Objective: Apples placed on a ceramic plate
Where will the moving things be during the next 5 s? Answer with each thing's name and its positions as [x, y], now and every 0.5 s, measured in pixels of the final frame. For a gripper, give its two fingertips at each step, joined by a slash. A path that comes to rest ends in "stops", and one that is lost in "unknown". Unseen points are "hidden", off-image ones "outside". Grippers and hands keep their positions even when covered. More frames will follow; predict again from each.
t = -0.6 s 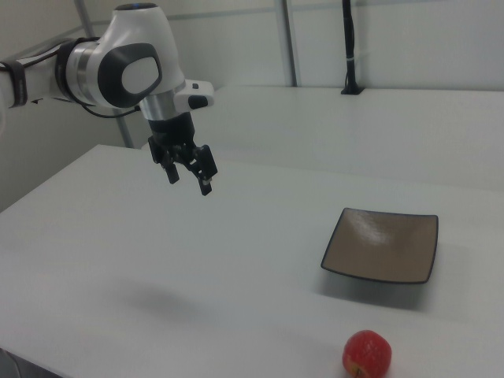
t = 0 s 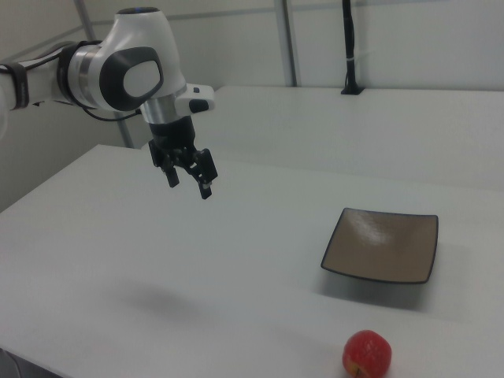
red apple: [367, 355] [367, 355] [367, 355] [367, 355] [367, 355] [367, 355] [367, 355] [367, 355] [373, 341] [381, 325] [388, 308]
gripper: [206, 197]/[177, 186] [206, 206]/[176, 195] [251, 213]/[221, 199] [310, 247]/[268, 235] [364, 299]/[319, 285] [394, 335]/[347, 318] [394, 344]/[348, 327] [396, 354]/[351, 337] [391, 358]/[355, 345] [390, 358]/[357, 345] [405, 314]/[375, 301]

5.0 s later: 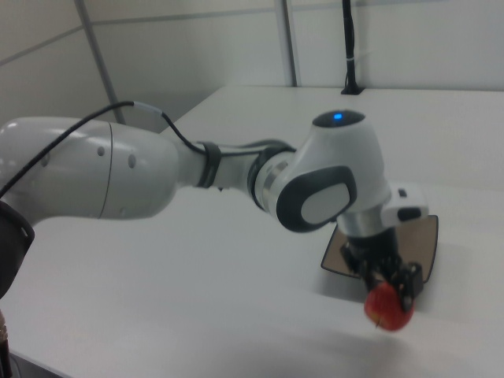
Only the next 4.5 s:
red apple: [389, 306] [395, 263] [401, 219] [384, 239] [379, 247] [387, 241] [384, 242] [380, 242] stops
gripper: [407, 307]/[376, 294] [421, 233]/[395, 218] [412, 223]/[389, 205] [415, 226]/[385, 203] [407, 220]/[378, 197] [336, 211]/[306, 191] [270, 203]/[239, 192] [215, 197]/[183, 193] [202, 199]/[169, 196] [196, 198]/[164, 191]

